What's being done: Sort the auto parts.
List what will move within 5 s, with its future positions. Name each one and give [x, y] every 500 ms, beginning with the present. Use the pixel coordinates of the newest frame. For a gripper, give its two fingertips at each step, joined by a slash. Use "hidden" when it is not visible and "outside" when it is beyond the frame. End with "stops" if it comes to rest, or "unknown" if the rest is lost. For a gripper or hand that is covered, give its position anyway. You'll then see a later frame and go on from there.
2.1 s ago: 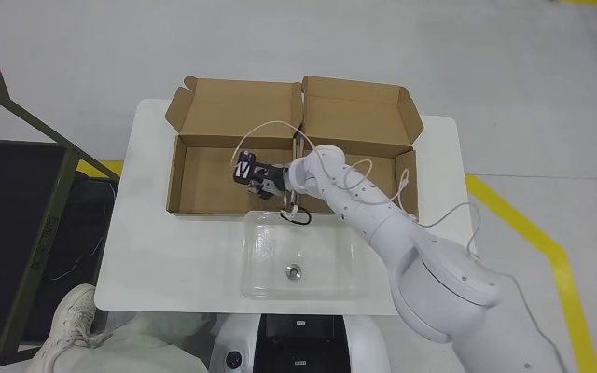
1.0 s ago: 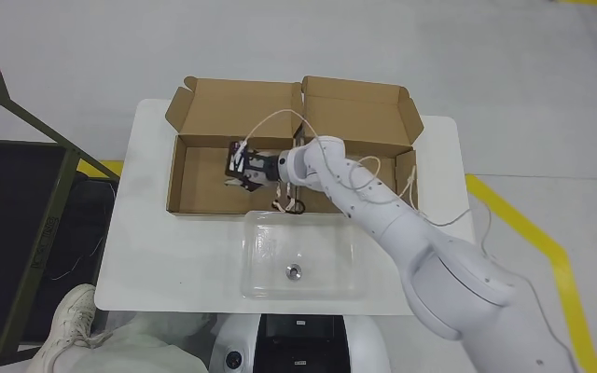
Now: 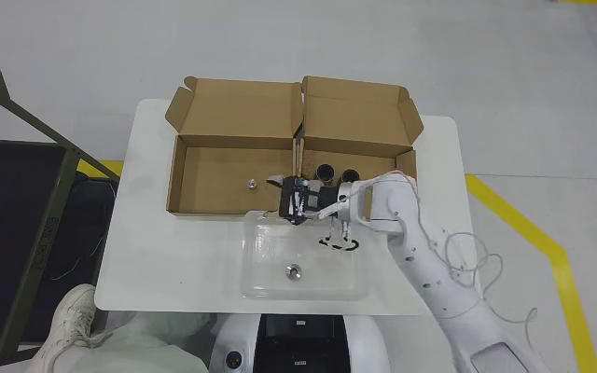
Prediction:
large silver metal socket: [294, 272] [294, 272] [294, 272] [294, 272] [294, 272] hidden hidden hidden [282, 257] [271, 233] [269, 205]
robot's right gripper: [265, 218]/[271, 178] [284, 245]/[287, 202] [293, 265]/[290, 226] [304, 278]/[296, 242] [307, 283]/[298, 247] [302, 285]/[293, 249] [297, 285]/[289, 254] [290, 276]/[287, 265] [284, 262]/[283, 249] [267, 242]/[267, 228] [265, 211]/[267, 195]

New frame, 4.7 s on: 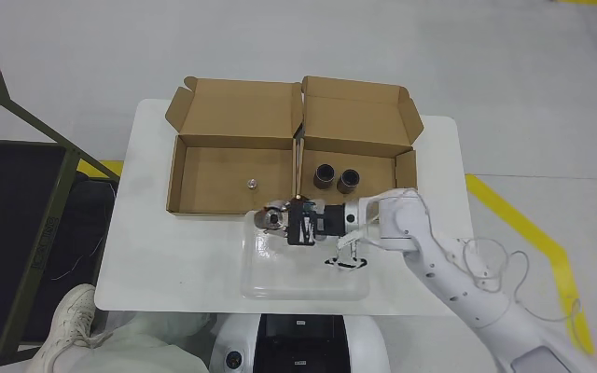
large silver metal socket: [269, 219] [269, 195] [271, 172] [281, 167] [280, 169] [267, 173] [264, 168] [268, 169] hidden hidden hidden
robot's right gripper: [265, 227]/[266, 212] [263, 203]/[265, 186] [265, 181]/[270, 163] [273, 175]/[280, 157] [274, 178]/[280, 160] [261, 180]/[265, 165] [259, 174]/[264, 162] [263, 172]/[267, 162] [265, 176]/[269, 166] [264, 181]/[267, 171] [262, 188]/[268, 171]

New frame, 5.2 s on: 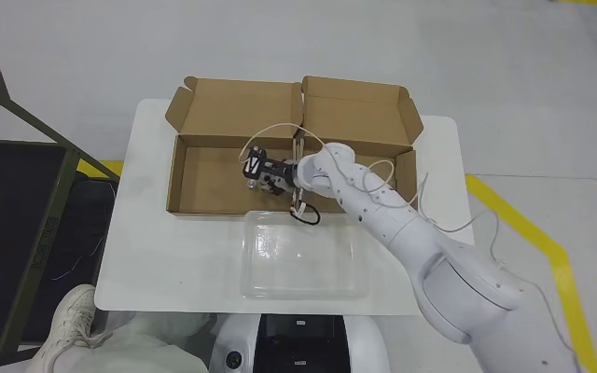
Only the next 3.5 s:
robot's right gripper: [261, 189]/[269, 168] [255, 183]/[263, 159] [246, 186]/[254, 155] [264, 192]/[275, 154] [305, 198]/[324, 153] [346, 206]/[380, 156] [380, 210]/[423, 163] [392, 220]/[440, 171]

